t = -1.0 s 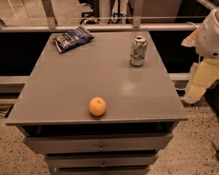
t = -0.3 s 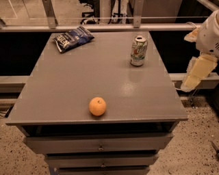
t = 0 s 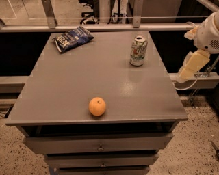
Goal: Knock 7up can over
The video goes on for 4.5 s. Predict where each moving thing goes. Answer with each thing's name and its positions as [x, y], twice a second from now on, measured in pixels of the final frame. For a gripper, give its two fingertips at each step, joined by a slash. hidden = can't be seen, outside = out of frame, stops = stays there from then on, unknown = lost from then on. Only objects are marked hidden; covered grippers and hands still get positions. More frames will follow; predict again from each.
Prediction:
7up can: [139, 51] [139, 51] [139, 51] [139, 51] [139, 51] [136, 51] [130, 54] [113, 65] [109, 63] [106, 61]
robot gripper: [179, 81]/[185, 36] [166, 69]/[178, 31] [155, 62]/[169, 30] [144, 63]/[158, 35] [135, 66]/[147, 40] [130, 66]/[139, 41] [124, 68]/[132, 41] [120, 67]/[125, 40] [121, 67]/[124, 38] [133, 66]/[137, 36]

